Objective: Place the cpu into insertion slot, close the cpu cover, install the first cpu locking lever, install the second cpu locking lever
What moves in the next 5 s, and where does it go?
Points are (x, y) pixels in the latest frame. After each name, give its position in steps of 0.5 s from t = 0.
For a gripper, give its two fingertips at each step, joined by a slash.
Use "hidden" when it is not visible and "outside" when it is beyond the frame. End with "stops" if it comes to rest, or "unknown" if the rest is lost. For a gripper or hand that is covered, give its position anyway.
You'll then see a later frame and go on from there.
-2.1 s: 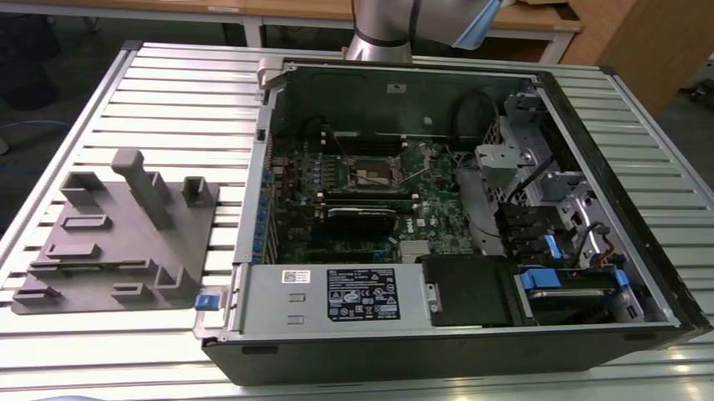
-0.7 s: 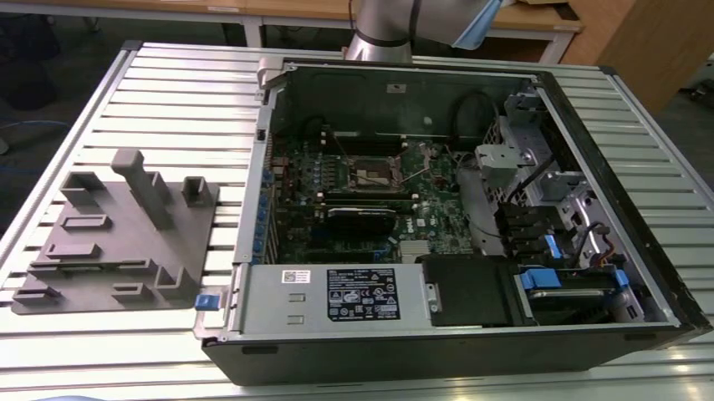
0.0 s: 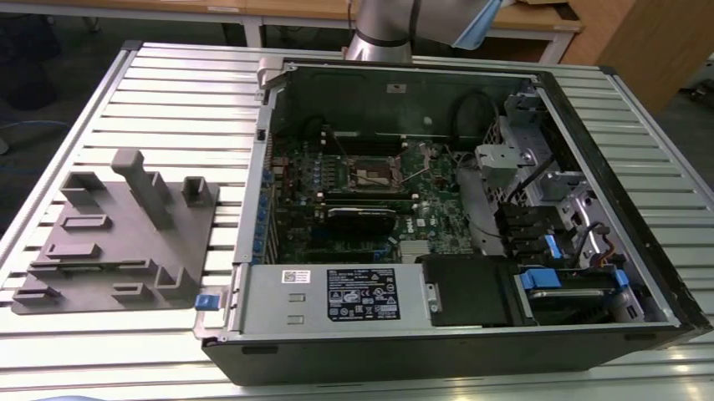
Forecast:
gripper: outside outside outside (465, 4)/outside (463, 12)/outside (462, 15)/outside (462, 16)/outside (459, 24)/(430, 6) (457, 32)/(429, 14) stops

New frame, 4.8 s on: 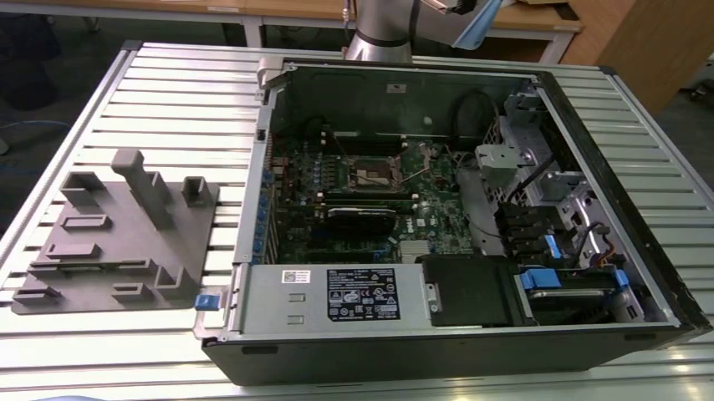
square silver CPU: (441, 3) (440, 7) (439, 10) (438, 13) (437, 16) (436, 20) (435, 23) (433, 28) (431, 34) (429, 41) (428, 48)
gripper: (457, 34)/(428, 16) (457, 34)/(428, 16) (455, 38)/(427, 20) (453, 46)/(426, 28) (452, 50)/(425, 32) (452, 50)/(425, 32) (452, 51)/(425, 33) (450, 58)/(423, 40) (447, 65)/(421, 47) (446, 72)/(420, 53) (444, 78)/(418, 60)

